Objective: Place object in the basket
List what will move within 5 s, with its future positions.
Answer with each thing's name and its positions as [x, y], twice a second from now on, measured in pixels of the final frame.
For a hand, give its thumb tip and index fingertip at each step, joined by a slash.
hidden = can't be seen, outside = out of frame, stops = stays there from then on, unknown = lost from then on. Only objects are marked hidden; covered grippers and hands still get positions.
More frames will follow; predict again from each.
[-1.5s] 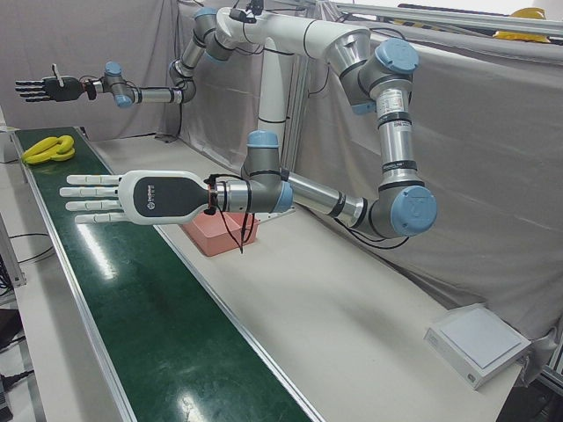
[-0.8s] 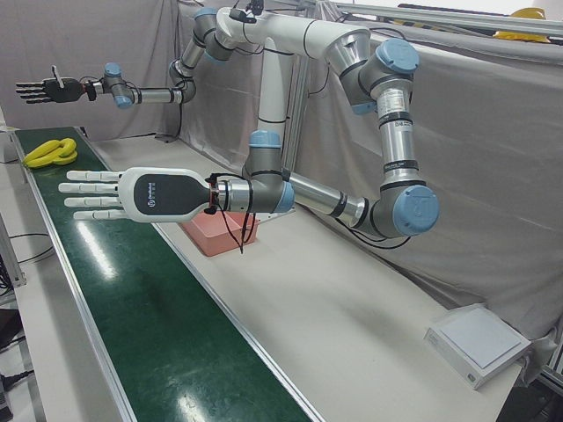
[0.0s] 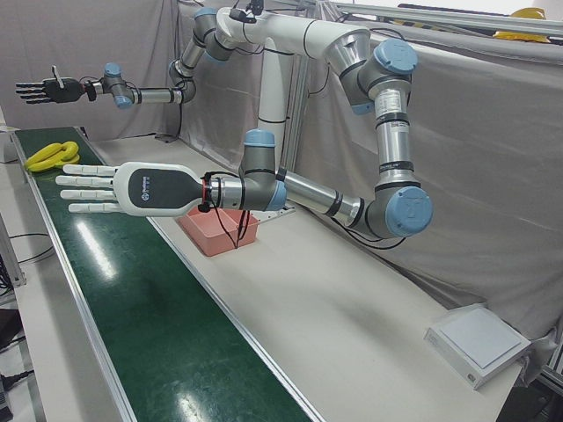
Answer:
yellow banana bunch: [55, 156] [56, 159] [57, 162] [58, 164] [60, 167] [62, 169] [63, 172] [65, 175] [66, 177] [67, 180] [69, 183]
right robot hand: [135, 172]/[63, 168] [136, 177]/[65, 176] [138, 182]/[66, 184] [140, 188]/[68, 193] [142, 199]/[75, 205] [144, 205]/[79, 213] [143, 199]/[77, 207] [141, 193]/[75, 200] [140, 186]/[74, 193] [138, 178]/[76, 183] [136, 170]/[79, 173]

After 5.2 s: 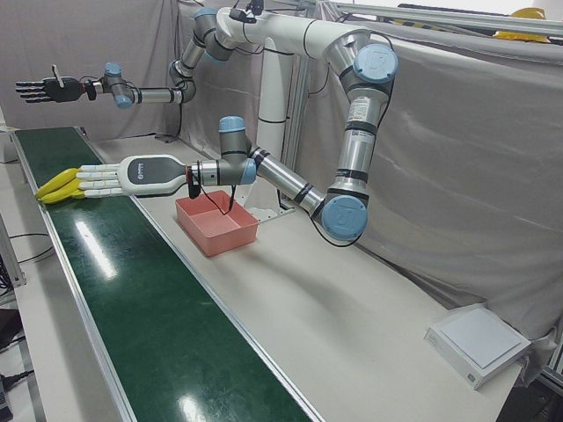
yellow banana bunch: [69, 185] [71, 188] [73, 192] [75, 194] [76, 198] [78, 201] [79, 205] [81, 209] [83, 213] [84, 216] [88, 220]
right robot hand: [135, 165]/[80, 168] [125, 172]/[71, 175] [116, 178]/[62, 182] [114, 178]/[60, 182] [114, 178]/[59, 182] [114, 178]/[59, 183] [115, 177]/[62, 182] [118, 175]/[67, 181] [121, 173]/[73, 179] [114, 177]/[66, 182] [109, 186]/[64, 193]

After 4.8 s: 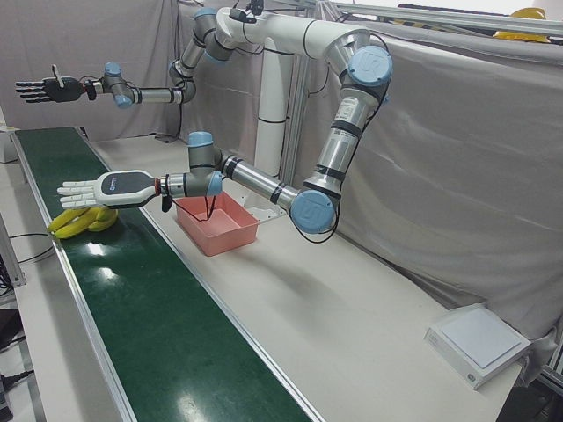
yellow banana bunch: [85, 218] [90, 221] [94, 224] [106, 200] [118, 175] [139, 170] [165, 171] [190, 173] [203, 180] [206, 190] [208, 199]
right robot hand: [110, 179]/[62, 184] [109, 192]/[66, 202] [107, 204]/[70, 220] [113, 183]/[81, 194] [119, 162]/[91, 169] [140, 158]/[114, 164] [166, 161]/[141, 167] [191, 163]/[169, 169] [205, 169]/[181, 178] [209, 165]/[180, 177] [213, 156]/[177, 172]

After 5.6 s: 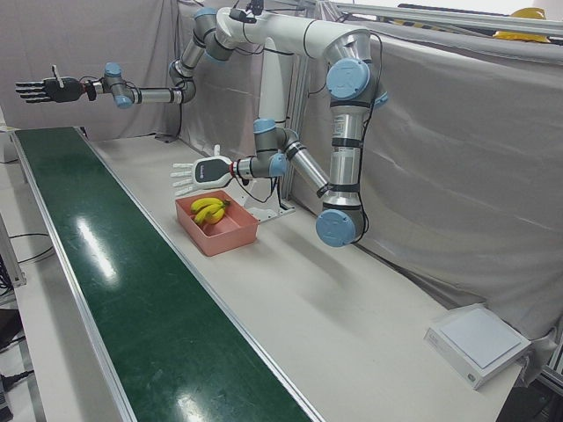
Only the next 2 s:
right robot hand: [217, 145]/[172, 165] [226, 136]/[183, 152] [235, 126]/[193, 138] [226, 131]/[188, 138] [214, 139]/[180, 142]

